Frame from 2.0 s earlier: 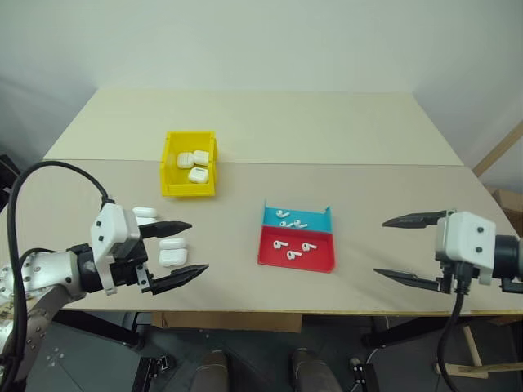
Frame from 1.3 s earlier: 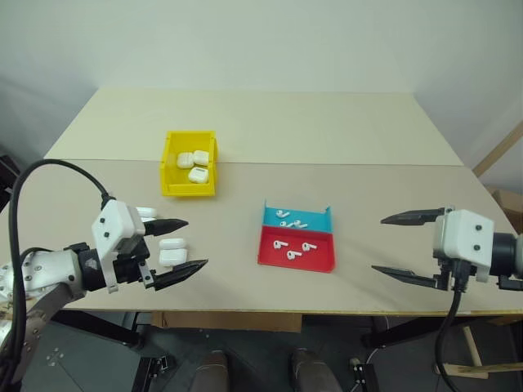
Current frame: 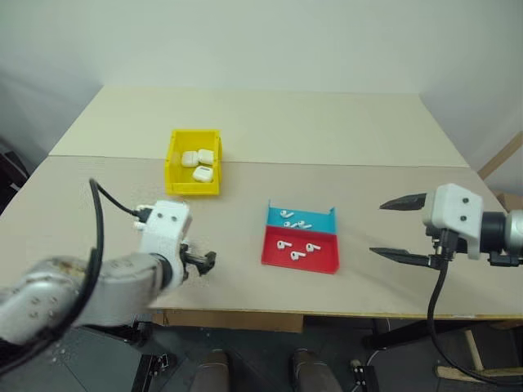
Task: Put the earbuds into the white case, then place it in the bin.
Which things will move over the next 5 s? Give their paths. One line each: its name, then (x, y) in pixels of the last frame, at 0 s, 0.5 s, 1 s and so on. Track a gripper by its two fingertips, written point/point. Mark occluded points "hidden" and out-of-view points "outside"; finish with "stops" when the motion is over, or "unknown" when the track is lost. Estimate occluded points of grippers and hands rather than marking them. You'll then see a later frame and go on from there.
white earbud charging case: (177, 251) (183, 248) (183, 248) (183, 248) (183, 248) (184, 248) (186, 248) (183, 225) (177, 187) (217, 183) (229, 203)
left gripper: (167, 250)/(215, 255) (172, 256)/(220, 258) (149, 248)/(192, 248) (162, 248)/(201, 248) (165, 250)/(202, 250) (167, 252)/(203, 252) (171, 252)/(202, 252) (168, 228)/(199, 231) (163, 188)/(195, 196) (210, 180)/(235, 197) (222, 199)/(245, 221)
right gripper: (379, 207)/(369, 248) (379, 209)/(371, 249) (379, 218)/(371, 257) (379, 221)/(370, 259) (380, 223)/(371, 261) (380, 226)/(370, 264) (381, 226)/(372, 264) (382, 216)/(370, 254) (382, 199)/(367, 237) (370, 179)/(356, 221) (338, 189)/(336, 236)

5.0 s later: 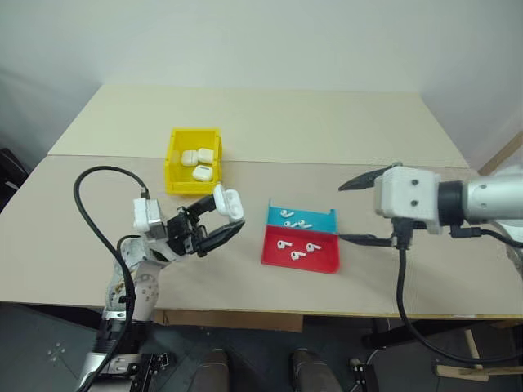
white earbud charging case: (229, 203) (236, 227) (229, 249) (226, 262) (223, 264) (222, 264) (223, 265) (224, 265) (225, 256) (228, 236) (257, 218)
white earbud: (297, 256) (297, 256) hidden hidden hidden hidden hidden hidden hidden hidden (315, 171)
left gripper: (222, 199)/(245, 221) (231, 219)/(253, 243) (226, 237)/(245, 268) (223, 247)/(241, 282) (221, 249)/(238, 285) (220, 248)/(238, 284) (222, 249)/(239, 285) (222, 249)/(240, 284) (223, 241)/(241, 276) (224, 223)/(245, 256) (253, 206)/(275, 243)
right gripper: (338, 189)/(336, 236) (306, 224)/(310, 263) (297, 233)/(301, 265) (293, 240)/(296, 264) (292, 244)/(294, 262) (291, 248)/(292, 261) (290, 251)/(291, 259) (290, 249)/(291, 258) (290, 243)/(291, 252) (290, 222)/(290, 230) (314, 167)/(308, 177)

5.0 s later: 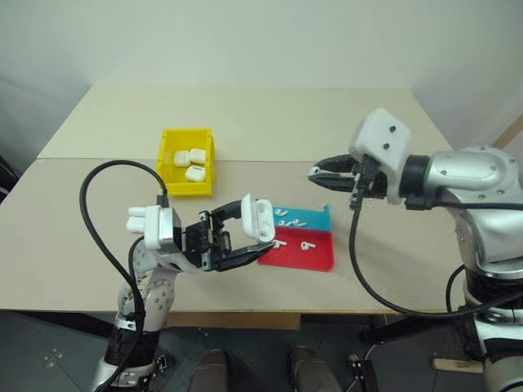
white earbud charging case: (257, 218) (266, 223) (266, 227) (266, 228) (267, 226) (266, 226) (264, 226) (253, 232) (240, 248) (227, 265) (227, 269)
white earbud: (315, 171) (316, 157) (311, 174) (289, 199) (275, 207) (274, 210) (272, 214) (259, 222) (246, 238) (232, 254) (233, 258)
left gripper: (253, 206)/(275, 243) (261, 210)/(284, 249) (261, 214)/(284, 254) (261, 215)/(283, 257) (262, 212)/(285, 255) (261, 212)/(283, 254) (260, 212)/(281, 253) (248, 218)/(269, 257) (236, 233)/(255, 272) (224, 249)/(241, 287) (225, 253)/(242, 291)
right gripper: (314, 167)/(308, 177) (315, 149)/(308, 164) (308, 163)/(303, 182) (286, 187)/(283, 208) (271, 194)/(269, 217) (273, 187)/(271, 223) (275, 179)/(272, 229) (286, 178)/(282, 225) (293, 190)/(293, 223) (299, 202)/(304, 221) (296, 206)/(302, 221)

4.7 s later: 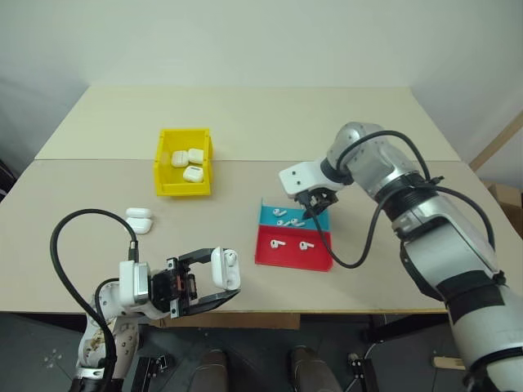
white earbud charging case: (226, 269) (228, 270) (230, 270) (231, 270) (231, 269) (232, 268) (233, 268) stops
white earbud: (231, 258) (234, 259) (235, 259) (236, 259) (236, 258) (237, 258) (238, 257) stops
left gripper: (223, 252)/(240, 291) (226, 253)/(243, 291) (228, 253)/(245, 291) (228, 253)/(246, 290) (229, 252)/(246, 290) (230, 252)/(247, 289) (231, 252)/(248, 288) stops
right gripper: (297, 203)/(303, 219) (294, 208)/(300, 223) (292, 212)/(298, 226) (291, 213)/(297, 226) (291, 215)/(295, 225) (289, 216)/(293, 223) (288, 215)/(291, 222) (286, 209)/(290, 216) (284, 205)/(288, 215) (283, 209)/(288, 224) (286, 212)/(291, 225)

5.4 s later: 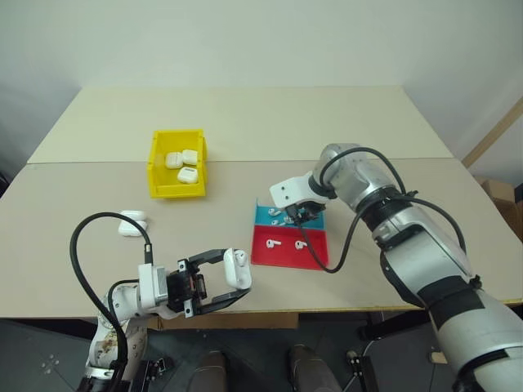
white earbud charging case: (237, 269) (238, 269) (239, 269) (239, 269) (239, 269) (239, 269) (239, 269) (242, 264) (257, 235) (272, 211) (274, 199)
white earbud: (242, 258) (243, 258) (244, 259) (244, 259) (244, 260) (244, 260) (244, 260) (246, 254) (260, 224) (276, 200) (279, 188)
white earbud: (289, 221) (289, 221) hidden hidden hidden hidden hidden hidden (317, 138) (322, 148) (301, 177)
left gripper: (235, 252)/(251, 289) (236, 252)/(252, 289) (236, 253)/(252, 289) (237, 254)/(253, 290) (237, 254)/(253, 290) (237, 254)/(253, 290) (237, 254)/(253, 290) (239, 248)/(255, 285) (252, 220)/(271, 258) (265, 198)/(290, 236) (267, 188)/(293, 225)
right gripper: (290, 214)/(295, 225) (289, 213)/(295, 225) (287, 214)/(292, 226) (285, 215)/(290, 226) (285, 216)/(289, 224) (285, 216)/(288, 224) (285, 215)/(288, 222) (291, 197)/(293, 205) (318, 131)/(312, 144) (321, 138)/(314, 155) (301, 168)/(295, 185)

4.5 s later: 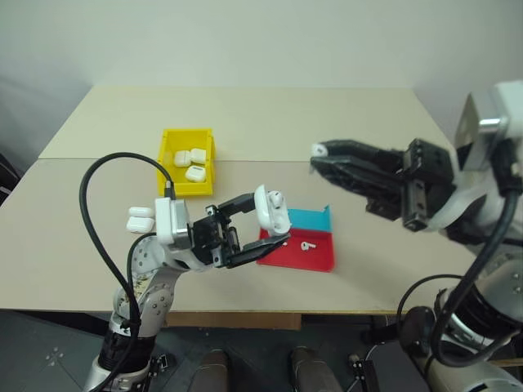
white earbud charging case: (272, 210) (274, 199) (275, 188) (276, 201) (277, 209) (278, 210) (277, 207) (275, 206) (274, 203) (275, 202) (271, 201)
white earbud: (276, 198) (279, 188) (281, 177) (281, 189) (282, 197) (283, 197) (281, 195) (280, 196) (280, 194) (280, 193) (276, 193)
white earbud: (318, 154) (300, 179) (286, 197) (292, 195) (292, 201) (287, 211) (286, 216) (283, 215) (283, 212) (283, 211) (279, 209)
left gripper: (266, 197)/(291, 235) (267, 187)/(293, 224) (269, 178)/(293, 216) (270, 189)/(295, 228) (271, 197)/(297, 235) (272, 197)/(296, 236) (271, 195)/(294, 234) (269, 194)/(294, 232) (269, 192)/(292, 228) (269, 191)/(292, 226) (266, 191)/(287, 223)
right gripper: (317, 144)/(311, 161) (300, 170)/(294, 186) (286, 189)/(281, 205) (291, 186)/(286, 202) (291, 193)/(286, 208) (286, 203)/(282, 218) (283, 202)/(279, 230) (314, 185)/(312, 210) (283, 138)/(283, 143) (243, 155)/(245, 160) (259, 178)/(262, 183)

